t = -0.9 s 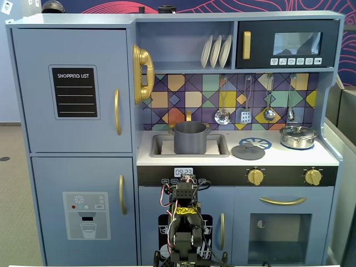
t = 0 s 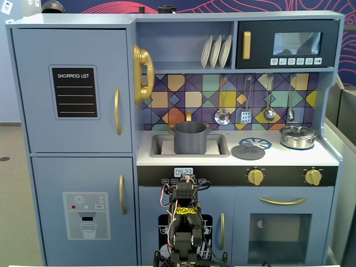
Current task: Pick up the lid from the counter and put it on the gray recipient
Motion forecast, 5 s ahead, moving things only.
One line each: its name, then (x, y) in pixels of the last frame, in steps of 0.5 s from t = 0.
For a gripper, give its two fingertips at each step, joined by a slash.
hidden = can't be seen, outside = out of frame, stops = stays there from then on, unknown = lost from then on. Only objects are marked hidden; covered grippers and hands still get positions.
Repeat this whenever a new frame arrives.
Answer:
gray pot lid: (248, 151) (248, 151) (248, 151) (248, 151) (248, 151) (248, 151) (248, 151) (249, 151) (236, 126) (202, 117) (191, 123)
black robot gripper: (185, 194)/(189, 194) (187, 189)/(191, 189) (194, 165)/(199, 165) (216, 139)/(225, 138) (231, 144)/(249, 140) (240, 147)/(258, 144) (245, 149)/(260, 147) (246, 147)/(253, 147) (233, 122)/(239, 122) (198, 113)/(205, 113) (188, 118)/(194, 118)

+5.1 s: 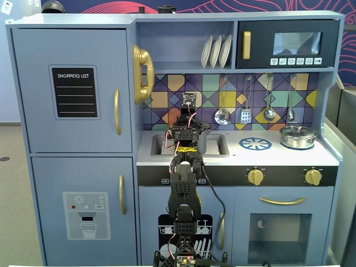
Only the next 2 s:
black robot gripper: (187, 120)/(194, 120) (186, 121)/(195, 121) (181, 118)/(194, 118) (179, 130)/(187, 130) (185, 176)/(190, 176)

